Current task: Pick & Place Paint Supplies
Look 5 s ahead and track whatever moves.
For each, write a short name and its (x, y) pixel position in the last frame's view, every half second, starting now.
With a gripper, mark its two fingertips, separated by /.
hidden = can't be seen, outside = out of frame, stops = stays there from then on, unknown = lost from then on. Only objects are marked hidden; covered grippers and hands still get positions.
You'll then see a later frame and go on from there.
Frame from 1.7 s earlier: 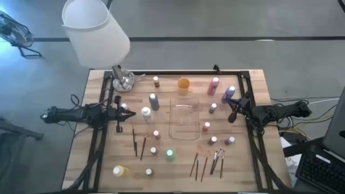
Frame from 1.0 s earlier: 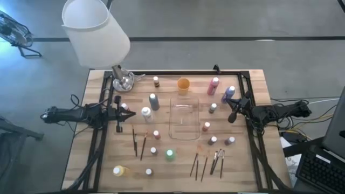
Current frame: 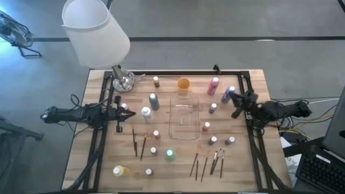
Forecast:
robot's right gripper: (230, 91)/(230, 91) (255, 73)/(255, 73) (249, 74)/(249, 74) (238, 76)/(239, 76) (240, 77)/(246, 73) (236, 80)/(242, 77) (231, 87)/(236, 83) (232, 91)/(238, 88) (229, 90)/(237, 88) (228, 90)/(236, 88) (227, 89)/(234, 87)

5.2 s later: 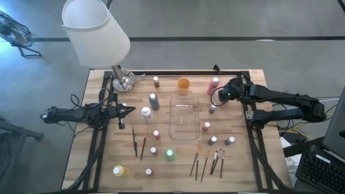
purple paint bottle: (228, 95) (228, 95) (227, 94) (226, 91) (214, 92) (201, 94) (193, 98) (190, 105) (189, 107) (191, 105) (192, 105)
robot's right gripper: (227, 89)/(233, 87) (228, 89)/(232, 88) (228, 87)/(232, 86) (226, 83)/(230, 81) (214, 87)/(216, 84) (199, 90)/(201, 87) (191, 94)/(194, 91) (186, 99)/(189, 95) (187, 103)/(190, 99) (188, 100)/(190, 97) (188, 101)/(192, 96)

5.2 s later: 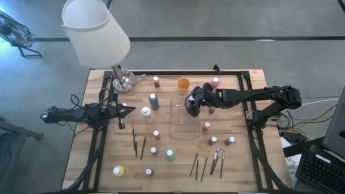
robot's right gripper: (188, 101)/(192, 95) (190, 101)/(195, 93) (204, 94)/(209, 85) (218, 82)/(224, 76) (223, 87)/(229, 80) (217, 87)/(224, 81) (215, 83)/(222, 78) (211, 84)/(218, 79) (211, 84)/(217, 80) (211, 83)/(219, 78) (212, 82)/(217, 79)

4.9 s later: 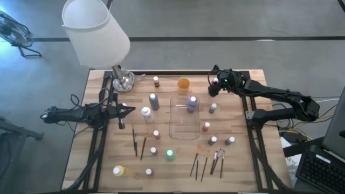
pink paint bottle: (213, 86) (213, 86) (213, 86) (209, 84) (205, 82) (198, 84) (186, 94) (182, 99) (182, 102) (183, 103) (185, 104)
robot's right gripper: (212, 82)/(217, 79) (213, 81)/(216, 79) (213, 81)/(216, 79) (214, 77)/(217, 75) (209, 73)/(212, 70) (198, 82)/(200, 78) (185, 91)/(187, 87) (180, 96)/(182, 92) (181, 99)/(182, 95) (183, 100)/(185, 97) (183, 101)/(186, 97)

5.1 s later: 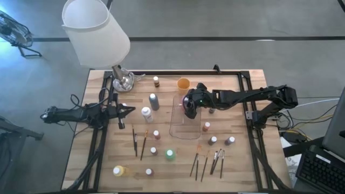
robot's right gripper: (183, 102)/(186, 96) (181, 101)/(185, 93) (201, 98)/(203, 92) (206, 95)/(206, 95) (203, 101)/(203, 101) (199, 105)/(199, 105) (197, 107)/(197, 107) (197, 110)/(197, 110) (197, 118)/(197, 118) (195, 119)/(195, 119) (200, 111)/(200, 111)

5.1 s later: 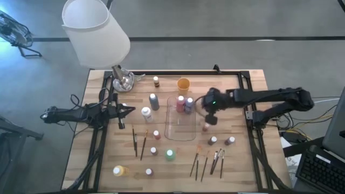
robot's left gripper: (136, 109)/(136, 110) (136, 109)/(136, 110) (136, 108)/(136, 109) (135, 108)/(135, 108) (135, 103)/(135, 110) (148, 102)/(149, 109) (153, 95)/(157, 100) (152, 91)/(155, 95) stops
robot's right gripper: (202, 107)/(202, 107) (214, 111)/(214, 111) (225, 112)/(225, 112) (232, 111)/(232, 111) stops

